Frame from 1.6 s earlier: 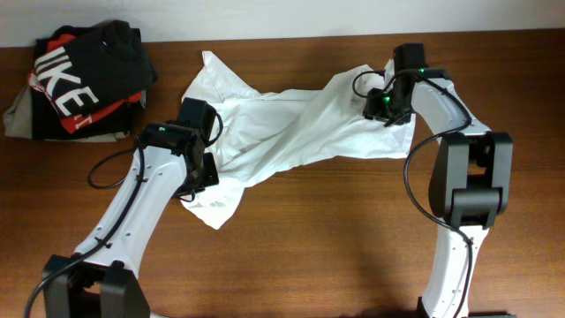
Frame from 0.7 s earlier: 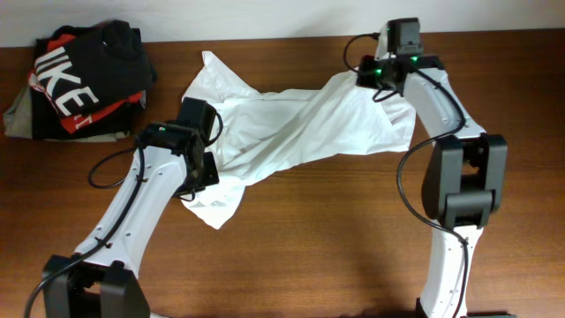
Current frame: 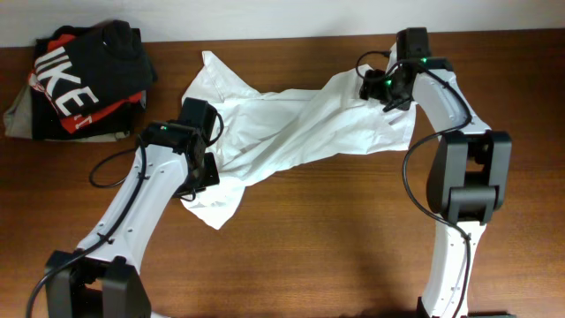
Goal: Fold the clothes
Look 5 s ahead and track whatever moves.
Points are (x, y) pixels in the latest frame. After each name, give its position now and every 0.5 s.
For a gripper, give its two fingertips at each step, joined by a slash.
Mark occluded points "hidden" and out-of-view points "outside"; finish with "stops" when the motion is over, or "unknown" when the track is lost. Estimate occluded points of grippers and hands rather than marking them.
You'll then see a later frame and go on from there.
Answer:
white T-shirt with robot print: (288, 129) (288, 150) (289, 171) (290, 192) (290, 192) (290, 192) (290, 192) (290, 192) (289, 191) (283, 190) (277, 189)
robot's left gripper: (192, 186)/(192, 186) (186, 188)/(186, 188) (131, 230)/(131, 230) (187, 176)/(187, 176) (155, 176)/(196, 165) (197, 212)/(237, 204) (216, 220)/(250, 211) (191, 211)/(222, 195) (194, 194)/(219, 178) (188, 182)/(188, 182) (187, 182)/(187, 182)
robot's right gripper: (360, 91)/(386, 99) (377, 99)/(378, 99) (462, 123)/(462, 123) (414, 134)/(415, 134) (402, 140)/(403, 140) (398, 134)/(398, 134) (396, 131)/(396, 131) (396, 131)/(396, 131) (395, 131)/(396, 131) (390, 126)/(394, 127) (373, 135)/(399, 142)

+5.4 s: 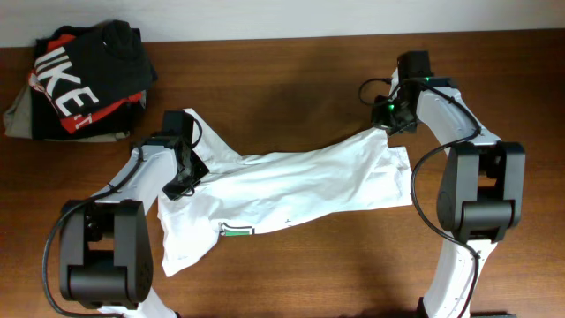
white T-shirt with robot print: (277, 188) (278, 187) (279, 185) (279, 184) (279, 184) (279, 184) (279, 180) (268, 164) (311, 210) (298, 140) (306, 121)
robot's left gripper: (187, 183)/(187, 183) (186, 183)/(186, 183) (186, 183)/(186, 183) (186, 183)/(186, 183) (186, 183)/(186, 183) (186, 183)/(186, 183) (168, 169)/(168, 169) (86, 170)/(86, 170) (204, 161)/(204, 161) (174, 36)/(174, 36) (182, 106)/(182, 106)
robot's right gripper: (376, 123)/(380, 124) (364, 115)/(384, 120) (346, 123)/(377, 125) (356, 130)/(375, 130) (365, 129)/(372, 130) (370, 127)/(372, 127) (390, 110)/(390, 110) (477, 135)/(477, 135) (446, 145)/(447, 145) (436, 41)/(436, 41) (444, 126)/(444, 126)

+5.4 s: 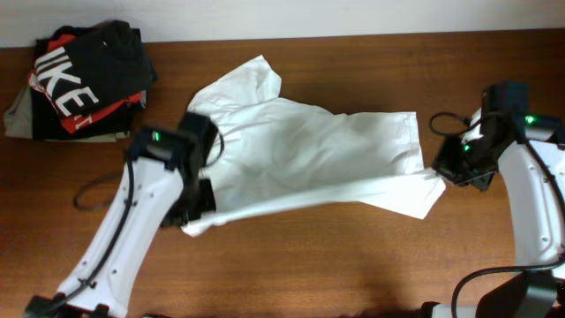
white T-shirt with robot print: (305, 155) (302, 182) (300, 177) (300, 176) (300, 176) (298, 177) (298, 177) (279, 183) (270, 186) stops
robot's left gripper: (189, 214)/(189, 214) (185, 261)/(185, 261) (202, 192)/(205, 192) (181, 178)/(185, 176) (207, 218)/(207, 218) (166, 232)/(166, 232) (205, 218)/(205, 218) (171, 228)/(171, 228) (140, 230)/(153, 217) (165, 232)/(179, 221) (167, 231)/(181, 220)
robot's right gripper: (439, 172)/(440, 172) (452, 225)/(452, 225) (436, 217)/(437, 218) (429, 181)/(441, 192) (414, 214)/(414, 214) (432, 222)/(432, 222) (401, 200)/(401, 200) (400, 217)/(401, 218) (400, 187)/(423, 201) (398, 184)/(422, 198) (396, 163)/(424, 186)

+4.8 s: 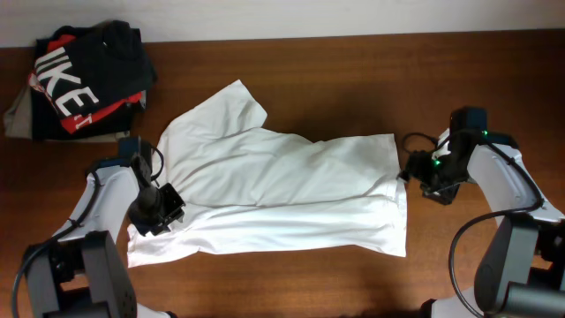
robot's left gripper: (169, 228)/(179, 220) (166, 236)/(182, 223) (166, 231)/(182, 217) (169, 238)/(183, 225) (174, 214)/(174, 214) (187, 166)/(187, 166) (177, 151)/(189, 142) (167, 172)/(184, 165) (189, 177)/(194, 174) (139, 166)/(179, 150) (160, 193)/(169, 189)
robot's right gripper: (398, 178)/(422, 193) (390, 158)/(420, 182) (390, 157)/(421, 182) (391, 157)/(421, 182) (391, 156)/(421, 181) (391, 156)/(421, 180) (391, 156)/(421, 179) (392, 156)/(422, 180) (392, 156)/(423, 180) (392, 156)/(423, 179) (402, 177)/(405, 179)

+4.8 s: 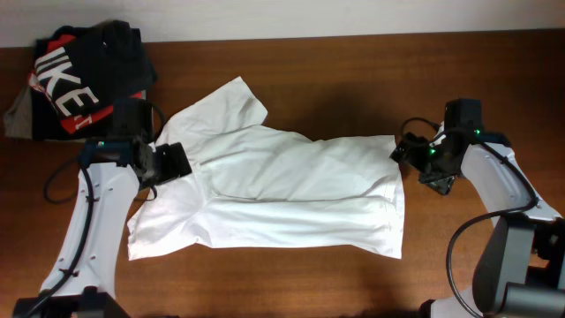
robot's left gripper: (136, 180)/(179, 162) (176, 209)/(179, 207) (173, 206)/(176, 204) (165, 143)/(205, 125) (236, 94)/(272, 96) (243, 100)/(252, 101) (244, 98)/(249, 98) (246, 99)/(246, 99) (223, 100)/(223, 100) (204, 100)/(204, 100) (194, 128)/(194, 128)
robot's right gripper: (392, 156)/(423, 179) (385, 186)/(386, 186) (401, 193)/(401, 193) (403, 133)/(434, 154) (366, 133)/(402, 146) (367, 131)/(403, 144) (373, 140)/(409, 150) (391, 145)/(396, 146) (393, 147)/(394, 147) (398, 148)/(398, 148) (397, 161)/(397, 161)

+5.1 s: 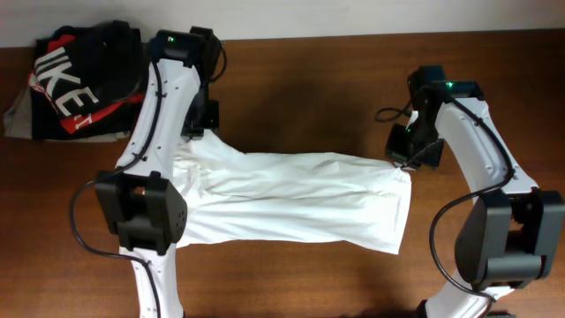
white T-shirt with robot print: (267, 196) (265, 205) (263, 212) (263, 213) (263, 213) (260, 214) (248, 212) (243, 210) (244, 210) (260, 203) (272, 198)
robot's left gripper: (193, 139)/(193, 139) (166, 194)/(166, 194) (166, 202)/(166, 202) (167, 222)/(167, 222) (140, 189)/(168, 182) (196, 199)/(196, 199) (159, 211)/(159, 211) (127, 205)/(157, 174) stops
robot's right gripper: (397, 166)/(398, 166) (382, 189)/(383, 189) (377, 191)/(377, 191) (395, 206)/(396, 206) (385, 198)/(422, 208) (378, 211)/(379, 211) (408, 181)/(408, 181) (380, 211)/(406, 224) (363, 225)/(363, 226) (415, 177)/(415, 177) (333, 178)/(333, 178)

